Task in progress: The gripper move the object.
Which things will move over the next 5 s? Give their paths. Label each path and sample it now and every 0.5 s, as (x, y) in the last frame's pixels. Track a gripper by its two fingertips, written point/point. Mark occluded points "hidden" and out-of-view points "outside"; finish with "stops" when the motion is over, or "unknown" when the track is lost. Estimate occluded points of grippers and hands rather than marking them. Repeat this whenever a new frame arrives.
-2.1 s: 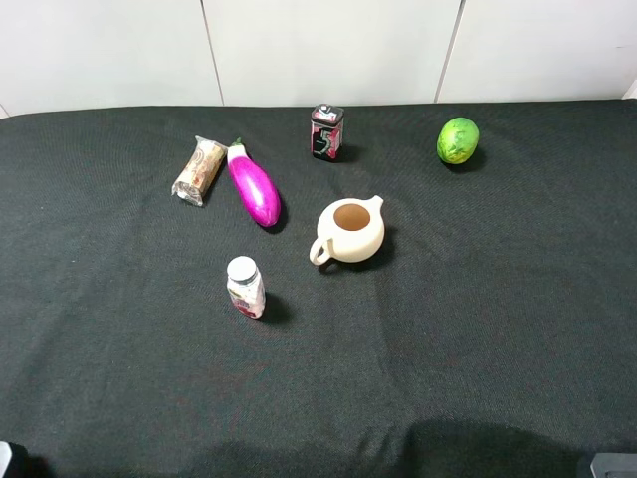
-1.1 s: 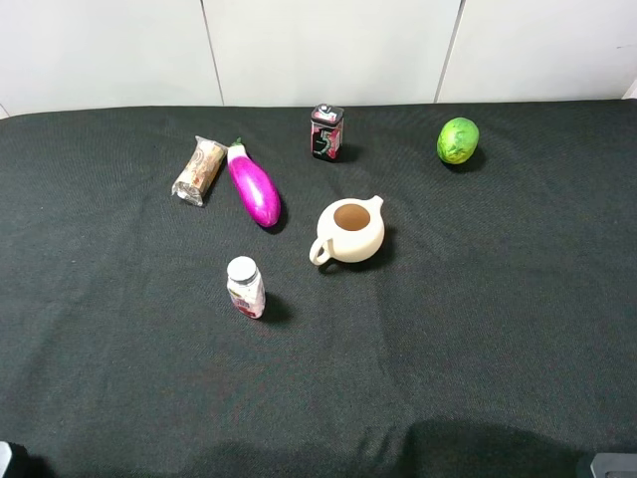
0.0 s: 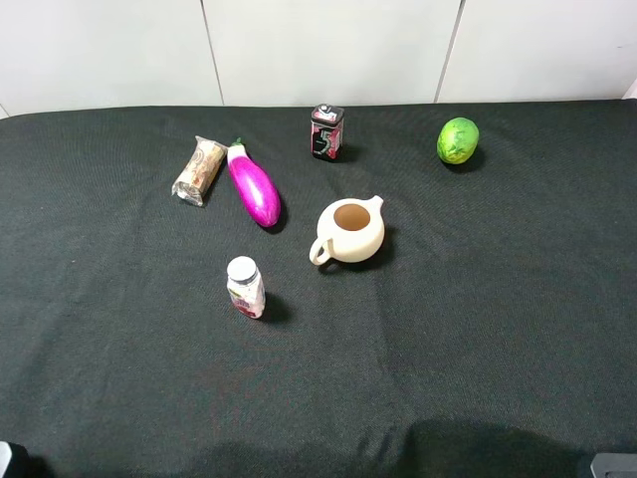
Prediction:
black robot gripper: outside outside outside (634, 47)/(635, 34) (586, 43)/(602, 26) (509, 45)/(536, 24) (439, 54)/(468, 31) (372, 63)/(402, 38) (352, 73)/(382, 50) (325, 74)/(353, 56) (314, 86)/(343, 72)

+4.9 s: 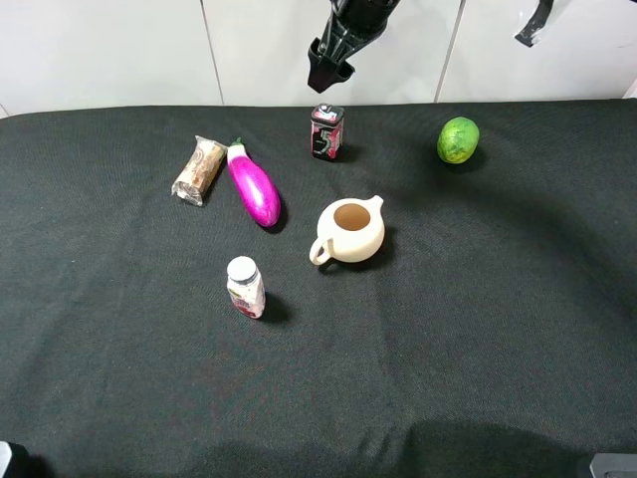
black robot gripper: (315, 88)/(343, 73) (313, 89)/(341, 77) (316, 110)/(341, 98) (317, 129)/(339, 117) (317, 147)/(338, 133) (316, 154)/(338, 140) stops

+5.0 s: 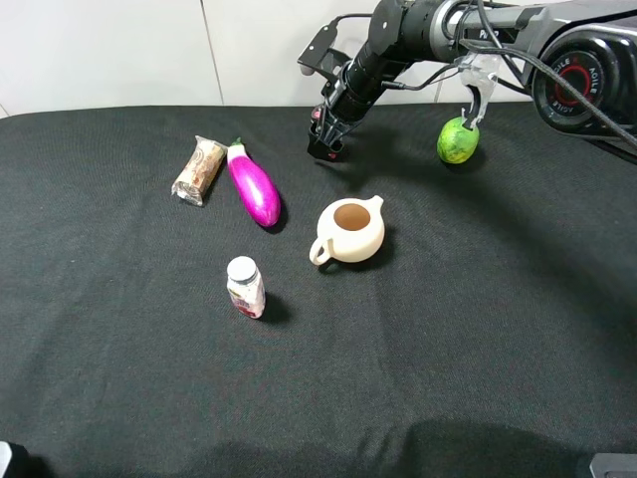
black and red chewing gum container: (326, 132) (328, 131) (328, 132) (333, 123) (343, 107) (354, 89) (386, 48) (439, 11) (523, 6) (555, 56) (536, 124)
black robot gripper: (314, 153)/(335, 140) (319, 147)/(336, 135) (318, 148)/(336, 136) (323, 138)/(341, 126) (332, 120)/(351, 106) (342, 101)/(362, 86) (371, 59)/(395, 42) (419, 20)/(449, 5) (498, 11)/(530, 1) (527, 75)/(550, 54) (509, 145)/(528, 121)

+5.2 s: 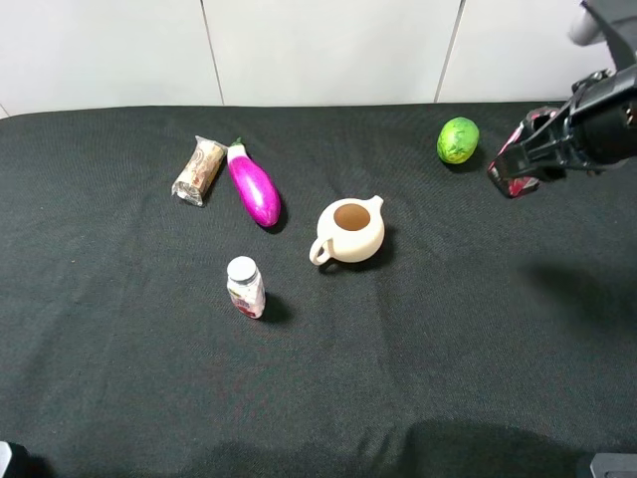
black and red chewing gum container: (527, 151) (491, 180) (469, 206) (439, 226) (431, 232) (428, 234) (427, 239) (426, 238) (425, 240) (421, 241) (420, 246)
black robot gripper: (500, 172)/(518, 148) (468, 207)/(483, 177) (448, 235)/(462, 206) (418, 253)/(434, 229) (407, 258)/(425, 235) (403, 260)/(422, 237) (401, 265)/(421, 242) (399, 263)/(419, 241) (396, 263)/(417, 242) (392, 263)/(414, 241) (392, 267)/(414, 244)

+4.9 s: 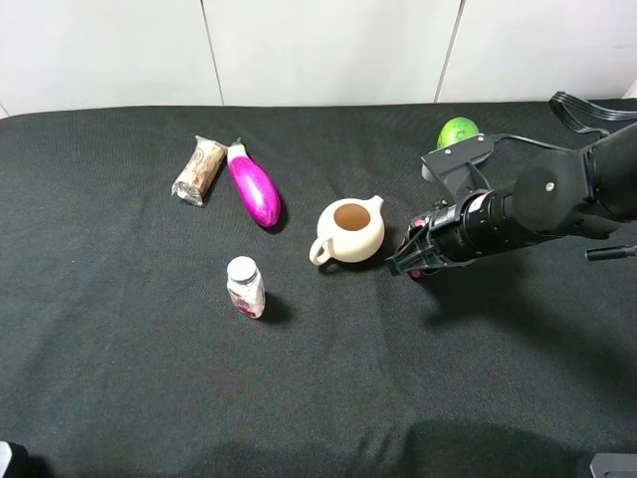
black robot gripper: (392, 267)/(413, 245) (392, 268)/(419, 240) (392, 261)/(421, 231) (390, 241)/(417, 217) (389, 221)/(414, 203) (455, 124)/(494, 90) outside outside outside outside outside

